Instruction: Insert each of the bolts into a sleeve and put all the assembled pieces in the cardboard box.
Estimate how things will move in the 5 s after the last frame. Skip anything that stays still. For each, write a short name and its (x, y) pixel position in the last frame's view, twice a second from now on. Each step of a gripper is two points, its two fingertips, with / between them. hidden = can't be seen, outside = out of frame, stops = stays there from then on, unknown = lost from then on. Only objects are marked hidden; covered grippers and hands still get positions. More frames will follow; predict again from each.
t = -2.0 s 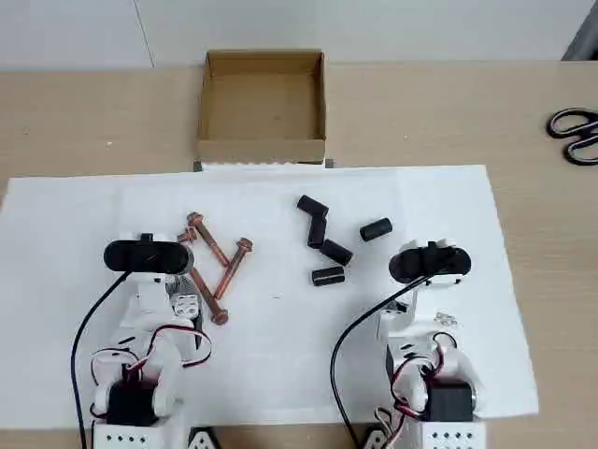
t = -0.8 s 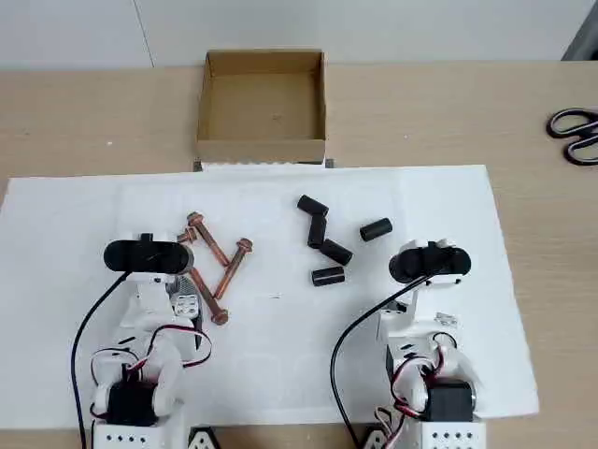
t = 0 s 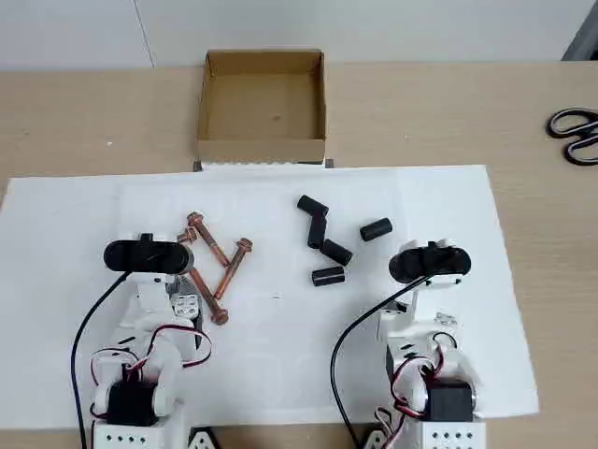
left gripper: (172, 268)/(181, 268) (172, 268)/(181, 268) (172, 268)/(181, 268) (175, 269)/(184, 269) (181, 269)/(191, 270) (188, 270)/(197, 271) (190, 267)/(200, 269) (184, 248)/(195, 251) (176, 228)/(191, 231) (178, 233)/(196, 236) (191, 256)/(211, 263)
right gripper: (403, 279)/(412, 277) (403, 279)/(412, 277) (403, 279)/(412, 277) (403, 279)/(412, 277) (403, 279)/(412, 277) (403, 279)/(412, 277) (403, 275)/(413, 273) (401, 256)/(413, 253) (380, 242)/(391, 239) (353, 240)/(366, 232) (336, 253)/(353, 234)

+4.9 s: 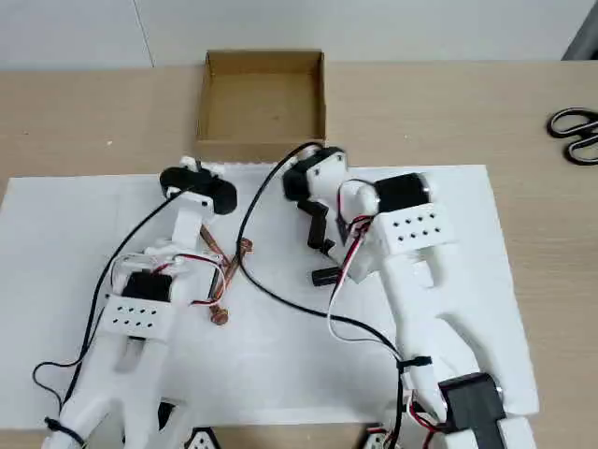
black cylindrical sleeve: (336, 252) hidden hidden (336, 252) (336, 252) (336, 250) (346, 239) (363, 223) (379, 206) (405, 238) (435, 281)
black cylindrical sleeve: (317, 232) (317, 232) (316, 232) (315, 232) (314, 231) (312, 231) (310, 231) (308, 230) stops
left gripper: (191, 254)/(211, 262) (191, 260)/(212, 267) (184, 261)/(206, 266) (178, 262)/(200, 265) (174, 261)/(196, 264) (173, 261)/(195, 264) (174, 261)/(196, 264) (175, 261)/(197, 264) (176, 261)/(199, 264) (190, 257)/(214, 263) (208, 253)/(232, 262)
right gripper: (339, 251)/(355, 234) (325, 260)/(345, 236) (326, 260)/(345, 237) (327, 260)/(345, 237) (327, 259)/(344, 238) (328, 257)/(342, 240) (338, 244)/(353, 231) (353, 225)/(370, 216) (369, 207)/(388, 201) (395, 235)/(415, 234) (424, 276)/(445, 278)

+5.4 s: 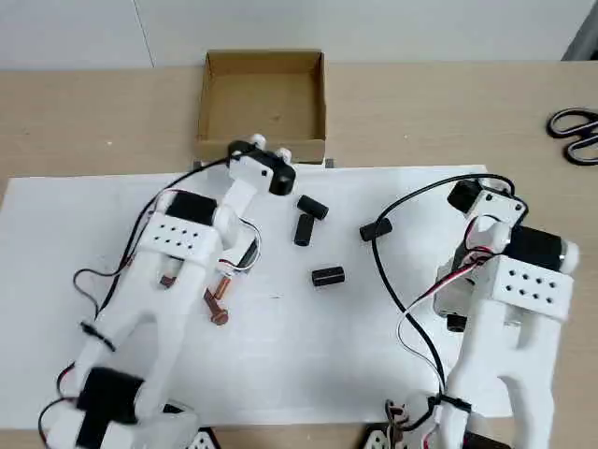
black cylindrical sleeve: (458, 315) (458, 315) (458, 315) (458, 315) (454, 307) (439, 289) (427, 282) hidden (322, 311) (317, 311) (311, 314)
copper-colored bolt: (233, 268) (233, 268) (233, 268) (233, 268) (234, 266) (234, 242) (227, 204) (220, 210) (219, 250) (265, 268) (281, 275)
left gripper: (221, 249)/(247, 262) (224, 261)/(251, 276) (225, 258)/(251, 272) (227, 256)/(246, 266) (234, 254)/(244, 259) (232, 228)/(243, 233) (222, 187)/(236, 190) (209, 191)/(225, 191) (198, 235)/(216, 227) (242, 254)/(265, 248) (261, 256)/(282, 253)
right gripper: (448, 308)/(469, 313) (448, 308)/(469, 313) (448, 308)/(469, 313) (448, 308)/(469, 313) (443, 300)/(465, 305) (428, 287)/(451, 287) (399, 289)/(421, 283) (353, 301)/(376, 290) (305, 309)/(330, 298) (296, 307)/(323, 298) (292, 312)/(320, 303)

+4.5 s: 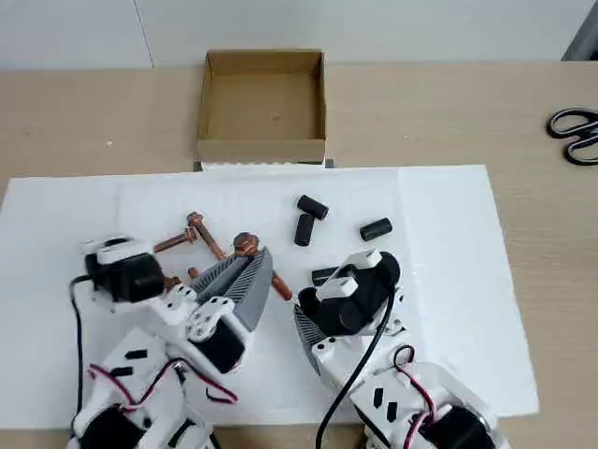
black cylindrical sleeve: (317, 311) (311, 314) (312, 315) (313, 316) (313, 316) (303, 313) (302, 313) (320, 292) (344, 266) (332, 189) (301, 98)
copper-colored bolt: (265, 268) (281, 275) (291, 286) (300, 297) (305, 304) (301, 309) (301, 313) (320, 292) (344, 265) (332, 188) (301, 97)
left gripper: (242, 254)/(265, 248) (261, 256)/(282, 253) (271, 267)/(291, 267) (281, 278)/(300, 281) (286, 285)/(306, 289) (283, 288)/(311, 312) (275, 280)/(307, 311) (239, 272)/(263, 293) (196, 266)/(211, 273) (181, 265)/(190, 267) (182, 268)/(192, 269)
right gripper: (296, 307)/(323, 298) (292, 312)/(320, 303) (295, 317)/(320, 306) (297, 322)/(321, 308) (297, 326)/(321, 310) (293, 324)/(315, 308) (292, 324)/(314, 308) (308, 296)/(332, 285) (329, 262)/(354, 256) (317, 187)/(342, 182) (288, 103)/(310, 94)

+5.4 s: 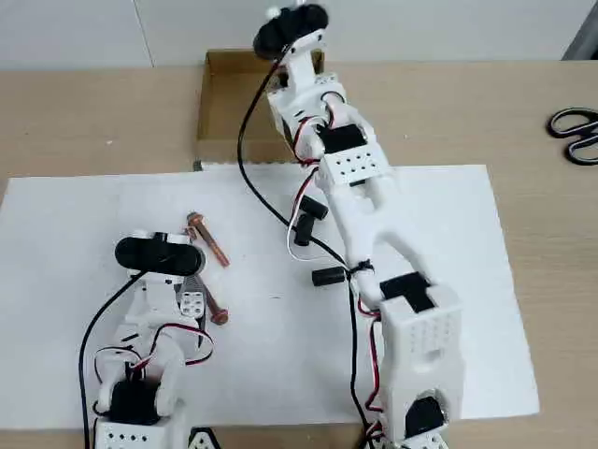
black cylindrical sleeve: (286, 85) (297, 105) (294, 127) (294, 129) hidden hidden hidden hidden (294, 129) hidden (294, 129)
black cylindrical sleeve: (305, 229) (305, 229) (305, 229) (305, 229) (305, 229) (305, 229) (304, 230) (304, 230) (300, 227) (296, 208) (331, 185)
copper-colored bolt: (285, 83) (296, 103) (293, 125) (293, 126) hidden hidden hidden hidden (293, 126) hidden (293, 126)
right gripper: (276, 92)/(296, 82) (287, 106)/(312, 94) (294, 114)/(324, 102) (300, 155)/(331, 145) (292, 182)/(324, 171) (283, 208)/(317, 198) (281, 226)/(313, 216) (287, 229)/(313, 221) (289, 228)/(310, 221) (286, 207)/(307, 203) (333, 194)/(354, 198)

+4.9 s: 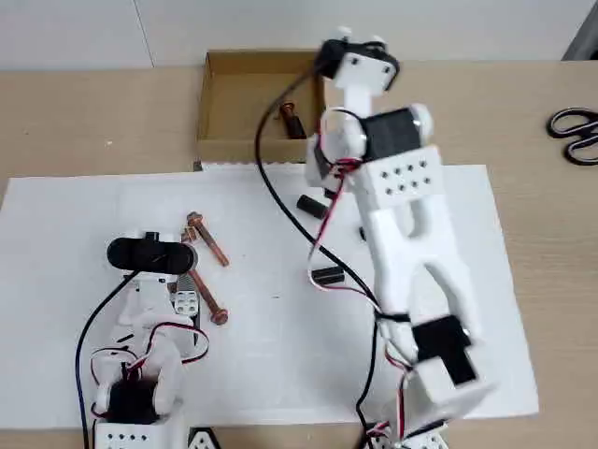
black cylindrical sleeve: (331, 185) hidden hidden hidden (432, 283) (434, 283) (434, 283) (434, 283) (426, 283) (420, 283) (417, 283)
copper-colored bolt: (208, 239) (208, 239) (208, 239) (208, 239) (208, 239) (208, 239) (214, 238) (216, 235) (202, 203) (191, 170) (185, 142)
left gripper: (175, 267)/(184, 268) (168, 256)/(179, 257) (148, 231)/(165, 226) (159, 220)/(182, 206) (178, 232)/(202, 214) (192, 238)/(216, 222) (204, 233)/(216, 225) (206, 229)/(217, 223) (192, 196)/(203, 189) (180, 161)/(192, 154) (173, 130)/(186, 124)
right gripper: (320, 181)/(342, 183) (384, 250)/(404, 258) (408, 271)/(428, 282) (414, 275)/(434, 288) (420, 279)/(440, 292) (422, 280)/(442, 293) (422, 280)/(442, 293) (422, 280)/(442, 293) (415, 280)/(435, 292) (409, 280)/(429, 291) (406, 280)/(426, 291)

